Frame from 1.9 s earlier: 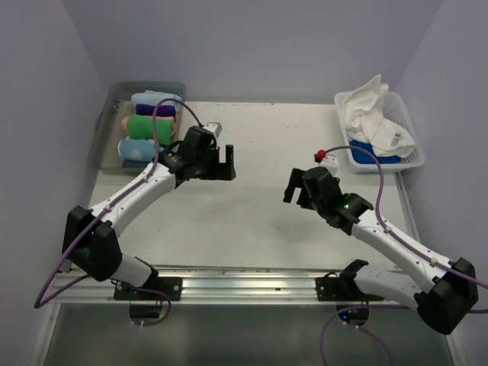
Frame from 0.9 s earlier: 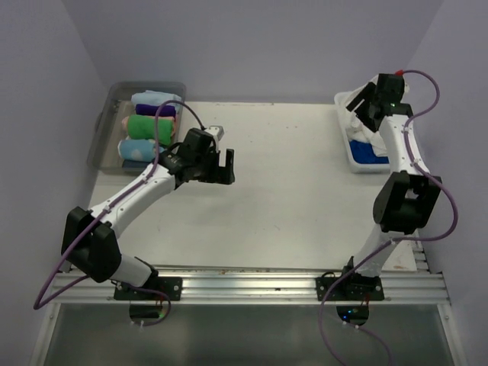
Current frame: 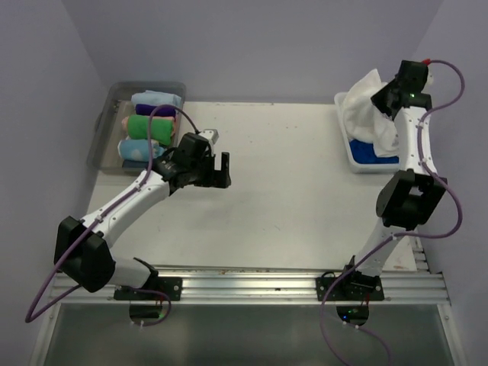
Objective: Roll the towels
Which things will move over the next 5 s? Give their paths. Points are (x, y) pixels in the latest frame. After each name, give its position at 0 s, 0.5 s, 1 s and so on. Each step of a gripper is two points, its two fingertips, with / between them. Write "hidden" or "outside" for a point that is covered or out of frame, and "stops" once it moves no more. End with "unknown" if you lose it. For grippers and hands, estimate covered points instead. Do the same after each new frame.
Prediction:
white towel: (373, 117) (375, 118) (311, 173) (276, 204) (275, 196) (275, 186) (270, 142) (254, 129) (235, 186) (246, 191) (247, 191)
robot's left gripper: (205, 180)/(230, 182) (202, 179)/(228, 181) (188, 175)/(214, 171) (192, 173)/(217, 169) (238, 186)/(260, 188) (250, 180)/(250, 180) (222, 109)/(222, 109) (174, 68)/(174, 68) (208, 105)/(233, 101) (175, 148)/(197, 145) (156, 236)/(172, 228)
robot's right gripper: (374, 102)/(374, 102) (393, 66)/(393, 66) (279, 136)/(279, 136) (288, 184)/(303, 184) (282, 229)/(303, 229) (293, 216)/(293, 216) (329, 106)/(329, 106) (377, 101)/(377, 101) (323, 178)/(339, 178) (312, 198)/(329, 201) (302, 196)/(318, 200)

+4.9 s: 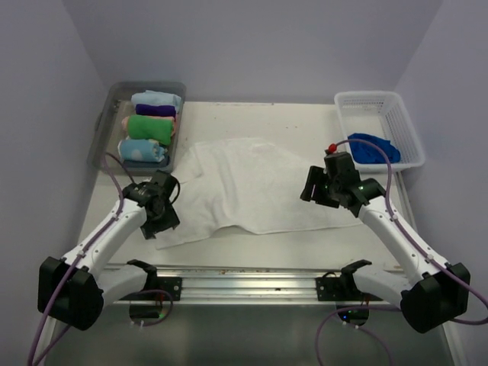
white towel: (246, 191) (253, 189) (271, 178) (269, 177) (268, 177) (268, 177) (265, 178) (251, 182) (245, 183) (239, 185) (235, 185)
robot's left gripper: (156, 236)/(172, 228) (184, 223)/(197, 219) (201, 177)/(215, 176) (173, 196)/(186, 192) (177, 211)/(191, 203) (183, 204)/(184, 204) (164, 179)/(164, 179) (139, 179)/(139, 179) (133, 179)/(133, 179) (120, 178)/(120, 178) (122, 177)/(122, 177)
robot's right gripper: (302, 196)/(318, 200) (299, 206)/(315, 209) (305, 207)/(319, 212) (307, 204)/(322, 209) (308, 204)/(323, 210) (308, 206)/(324, 212) (328, 207)/(343, 215) (332, 228)/(345, 240) (331, 231)/(342, 242) (330, 229)/(342, 241) (327, 223)/(337, 233)

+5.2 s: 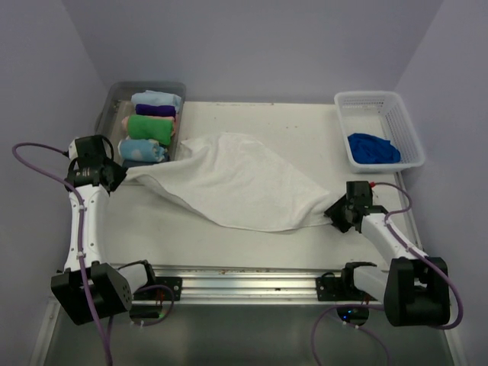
white towel: (235, 184) (235, 185) (235, 186) (235, 185) (235, 184) (252, 163) (277, 156) (255, 197) (248, 229) (250, 216) (248, 200)
robot's left gripper: (122, 177)/(122, 177) (123, 178)/(123, 178) (125, 181)/(125, 181) (126, 181)/(126, 181) (127, 182)/(127, 182) (115, 138)/(115, 138) (86, 105)/(86, 105) (35, 126)/(35, 126) (133, 183)/(133, 183) (138, 172)/(138, 172) (131, 158)/(131, 158)
robot's right gripper: (326, 217)/(333, 225) (326, 221)/(335, 234) (327, 226)/(337, 238) (330, 229)/(335, 234) (334, 229)/(334, 229) (384, 138)/(384, 138) (478, 129)/(479, 129) outside (374, 172)/(374, 173) (363, 153)/(363, 153) (366, 152)/(366, 152)

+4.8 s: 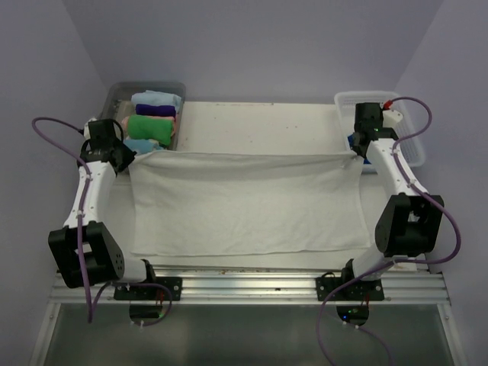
white towel: (248, 203) (249, 193) (249, 197) (253, 207) (255, 215) (257, 217) (257, 217) (257, 217) (256, 217) (255, 209) (254, 206)
robot's left gripper: (130, 159)/(130, 159) (131, 148)/(131, 148) (133, 156)/(133, 156) (141, 196)/(141, 196) (135, 205)/(135, 205) (137, 212)/(137, 212) (137, 214)/(137, 214) (125, 220)/(140, 203) (179, 208)/(182, 207) (181, 213)/(184, 211) (149, 202)/(159, 193)
robot's right gripper: (366, 152)/(366, 152) (368, 143)/(368, 143) (367, 154)/(367, 154) (369, 199)/(369, 200) (380, 215)/(380, 215) (382, 221)/(382, 222) (380, 230)/(381, 230) (371, 217)/(379, 230) (329, 218)/(330, 218) (322, 217)/(323, 218) (321, 198)/(324, 200)

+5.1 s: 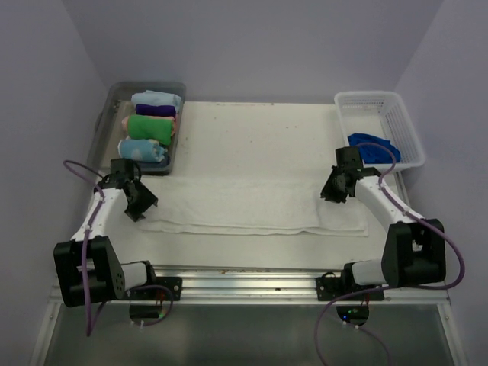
white towel: (254, 206) (254, 206) (254, 206) (254, 207) (254, 207) (254, 207) (255, 207) (255, 205) (266, 204) (272, 203) (249, 201)
robot's left gripper: (145, 216)/(155, 205) (151, 222)/(157, 216) (154, 218)/(154, 218) (150, 219)/(150, 219) (152, 215)/(157, 209) (166, 204)/(169, 202) (169, 214)/(171, 211) (178, 212)/(181, 209) (210, 209)/(212, 207) (228, 212)/(231, 211) (196, 210)/(199, 208)
robot's right gripper: (323, 197)/(326, 198) (326, 199)/(330, 201) (328, 200)/(332, 201) (333, 202)/(337, 204) (352, 216)/(360, 223) (352, 212)/(366, 221) (360, 212)/(360, 212) (352, 186)/(352, 187) (341, 165)/(341, 165) (324, 153)/(325, 153) (265, 168)/(265, 168)

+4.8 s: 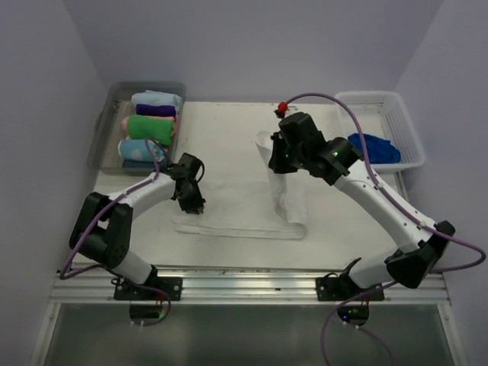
white towel: (249, 201) (249, 201) (283, 197) (280, 197) (275, 198) (268, 200) (265, 201) (263, 201) (262, 203) (259, 207) (256, 210)
robot's left gripper: (199, 212)/(202, 211) (194, 216)/(197, 215) (239, 216)/(242, 216) (212, 192)/(216, 191) (200, 213)/(200, 213) (209, 206)/(209, 206) (228, 215)/(228, 215) (207, 211)/(207, 211) (200, 210)/(200, 210) (202, 213)/(202, 213) (197, 211)/(197, 211)
robot's right gripper: (273, 163)/(273, 163) (271, 163)/(271, 163) (312, 151)/(312, 151) (302, 152)/(302, 152) (286, 160)/(286, 160) (267, 168)/(268, 168) (274, 167)/(274, 167) (275, 168)/(276, 168) (257, 171)/(257, 171) (227, 188)/(228, 188) (206, 199)/(217, 195)

